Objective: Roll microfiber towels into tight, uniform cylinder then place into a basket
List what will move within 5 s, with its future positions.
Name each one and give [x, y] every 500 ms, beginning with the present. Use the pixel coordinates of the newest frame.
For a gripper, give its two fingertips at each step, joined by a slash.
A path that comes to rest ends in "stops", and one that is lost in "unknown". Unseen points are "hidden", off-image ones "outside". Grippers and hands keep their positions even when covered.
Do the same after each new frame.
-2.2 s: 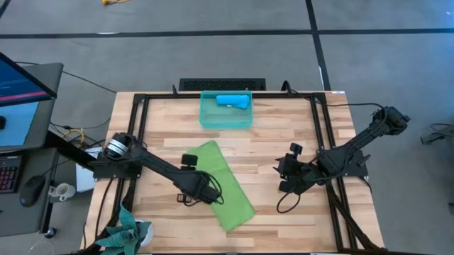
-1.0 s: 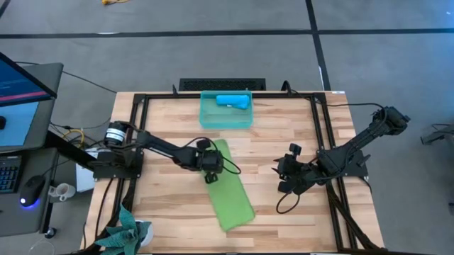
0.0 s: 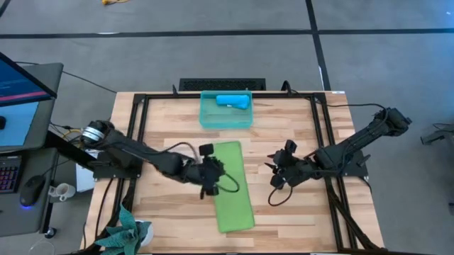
green microfiber towel: [232, 186] [232, 186] [232, 186] [234, 183] [237, 179] [242, 178] [243, 178] [245, 178] [248, 176] [252, 173] [252, 173]
robot's left gripper: [225, 164]/[226, 169] [229, 166]/[230, 171] [216, 160]/[218, 164] [216, 160]/[217, 164] [216, 160]/[217, 164] [216, 160]/[217, 164] [215, 160]/[217, 164] [216, 160]/[218, 164] [216, 161]/[218, 165] [218, 164]/[220, 169] [230, 172]/[231, 181]
robot's right gripper: [265, 164]/[268, 156] [252, 156]/[256, 150] [238, 165]/[241, 158] [236, 164]/[236, 164] [242, 160]/[242, 160] [256, 161]/[256, 160] [250, 179]/[250, 179] [248, 197]/[248, 196] [258, 192]/[258, 191] [261, 186]/[261, 185] [271, 192]/[271, 191]

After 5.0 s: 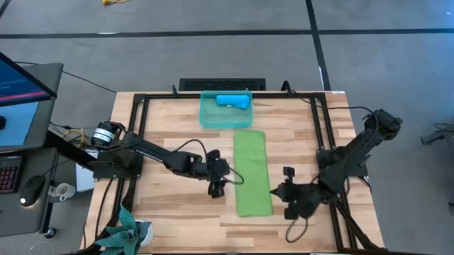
green microfiber towel: [252, 173] [252, 173] [252, 173] [252, 173] [252, 173] [252, 173] [252, 173] [253, 174] [253, 179] [254, 185] [255, 191]
robot's left gripper: [230, 172]/[231, 181] [242, 200]/[239, 211] [247, 211]/[243, 220] [243, 210]/[240, 219] [243, 206]/[240, 215] [242, 208]/[241, 212] [241, 210]/[241, 210] [241, 210]/[241, 210] [239, 215]/[239, 215] [237, 221]/[237, 221] [238, 207]/[238, 208]
robot's right gripper: [271, 192]/[271, 191] [274, 207]/[274, 206] [279, 215]/[279, 214] [278, 215]/[277, 214] [274, 222]/[273, 216] [270, 219]/[269, 210] [269, 217]/[267, 210] [268, 212]/[268, 211] [267, 223]/[267, 223] [265, 239]/[265, 239] [266, 228]/[266, 228]

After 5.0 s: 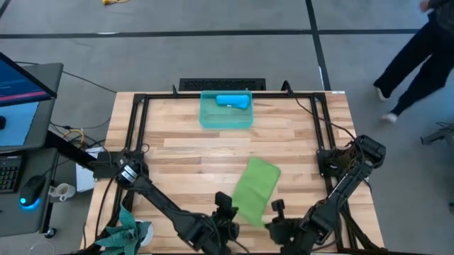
green microfiber towel: [255, 191] [258, 186] [261, 183] stops
robot's left gripper: [238, 207]/[238, 208] [244, 183]/[244, 183] [250, 172]/[250, 172] [251, 170]/[251, 170] [248, 169]/[248, 172] [243, 179]/[242, 184] [250, 190]/[249, 196] [255, 196]/[253, 201] [258, 191]/[257, 196] [260, 190]/[258, 195] [253, 199]/[251, 204]
robot's right gripper: [266, 228]/[266, 228] [277, 193]/[277, 192] [281, 180]/[281, 180] [281, 175]/[281, 175] [281, 173]/[281, 173] [280, 170]/[280, 170] [280, 168]/[282, 162] [292, 171]/[295, 165] [291, 176]/[294, 170] [289, 174]/[292, 168] [287, 179]/[289, 173]

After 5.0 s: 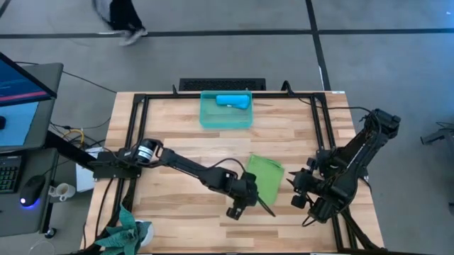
robot's left gripper: [253, 199]/[251, 204] [233, 209]/[231, 214] [224, 192]/[222, 198] [240, 169]/[239, 175] [259, 166]/[258, 171] [253, 161]/[254, 165] [249, 159]/[250, 164] [248, 171]/[249, 176] [248, 180]/[249, 185] [244, 182]/[245, 187] [240, 183]/[241, 188]
robot's right gripper: [287, 179]/[289, 173] [286, 179]/[289, 173] [286, 179]/[288, 173] [283, 171]/[285, 165] [282, 169]/[284, 163] [281, 169]/[284, 163] [281, 169]/[284, 163] [277, 173]/[280, 167] [271, 192]/[271, 190] [269, 194]/[269, 193] [265, 195]/[265, 195]

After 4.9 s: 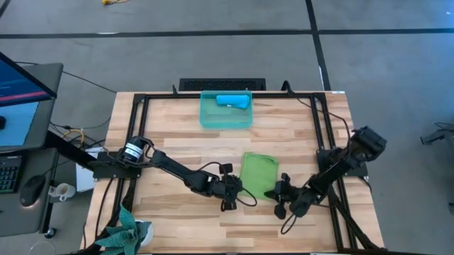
robot's left gripper: [241, 183]/[241, 189] [239, 184]/[240, 189] [241, 188]/[241, 193] [242, 194]/[242, 199] [242, 196]/[241, 202] [241, 197]/[240, 206] [245, 198]/[243, 208] [246, 192]/[245, 201] [246, 188]/[245, 197] [245, 185]/[244, 194] [245, 192]/[245, 195]
robot's right gripper: [265, 195]/[265, 195] [265, 196]/[266, 195] [271, 201]/[270, 199] [283, 195]/[283, 194] [275, 205]/[275, 204] [271, 209]/[271, 207] [271, 213]/[271, 207] [276, 213]/[275, 203] [274, 206]/[274, 197] stops

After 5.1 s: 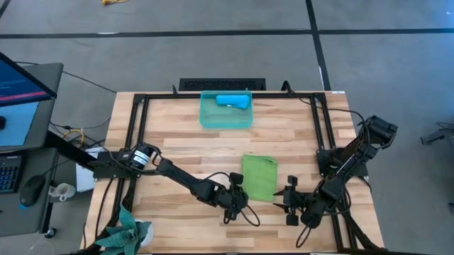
green microfiber towel: [259, 178] [258, 178] [258, 178] [258, 184] [257, 191] [257, 198] [256, 203] [254, 210] stops
robot's left gripper: [245, 193]/[245, 195] [245, 194]/[245, 195] [245, 195]/[245, 195] [243, 197]/[243, 198] [241, 213]/[240, 213] [239, 216]/[239, 216] [238, 220]/[238, 220] [237, 225]/[237, 225] [241, 218]/[241, 218] [238, 222]/[238, 222] [236, 215]/[236, 215]
robot's right gripper: [273, 204]/[273, 195] [271, 207]/[270, 198] [268, 201]/[268, 192] [267, 200]/[268, 197] [268, 218]/[268, 217] [268, 225]/[268, 224] [269, 233]/[268, 232] [269, 234]/[269, 234] [272, 230]/[272, 229] [272, 235]/[272, 234] [271, 229]/[271, 228]

